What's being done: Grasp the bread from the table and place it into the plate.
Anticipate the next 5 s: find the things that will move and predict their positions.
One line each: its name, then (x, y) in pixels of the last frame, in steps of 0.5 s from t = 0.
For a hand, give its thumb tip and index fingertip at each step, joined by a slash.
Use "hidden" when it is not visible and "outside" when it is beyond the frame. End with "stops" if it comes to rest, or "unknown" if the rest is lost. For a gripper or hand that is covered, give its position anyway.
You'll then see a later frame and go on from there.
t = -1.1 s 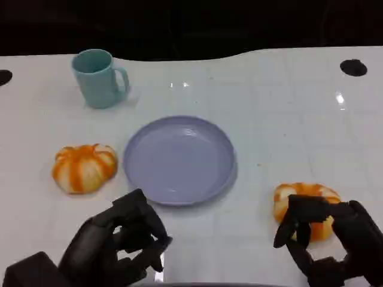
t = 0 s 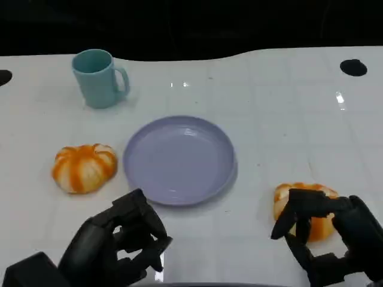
orange striped bread roll: (308, 212) (308, 212) (308, 212) (303, 208) (298, 203) (294, 194) (289, 174) (270, 153) (240, 152) (209, 160) (177, 169)
left robot hand: (172, 239)/(165, 239) (172, 238)/(166, 239) (174, 239)/(168, 240) (176, 240)/(170, 241) (179, 241)/(173, 242) (180, 242)/(174, 243) (180, 241)/(174, 242) (179, 241)/(173, 242) (181, 243)/(175, 244) (183, 246)/(177, 246) (186, 249)/(180, 249)
right robot hand: (285, 234)/(273, 238) (304, 237)/(273, 198) (322, 246)/(280, 183) (310, 236)/(279, 183) (298, 226)/(277, 184) (290, 214)/(275, 178) (281, 197)/(271, 163) (261, 180)/(255, 147) (238, 172)/(231, 136) (217, 166)/(206, 124) (195, 161)/(180, 112)

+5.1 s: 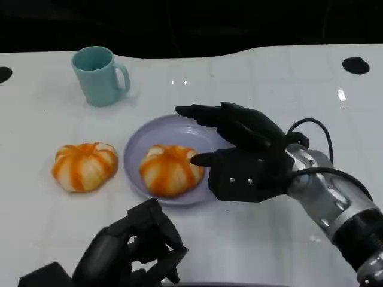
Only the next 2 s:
left robot hand: (187, 249)/(181, 249) (186, 247)/(180, 248) (184, 246)/(179, 246) (184, 245)/(178, 246) (179, 243)/(173, 243)
right robot hand: (191, 160)/(175, 109) (208, 169)/(190, 122) (249, 192)/(231, 177) (283, 223)/(265, 229) (291, 233)/(274, 239)

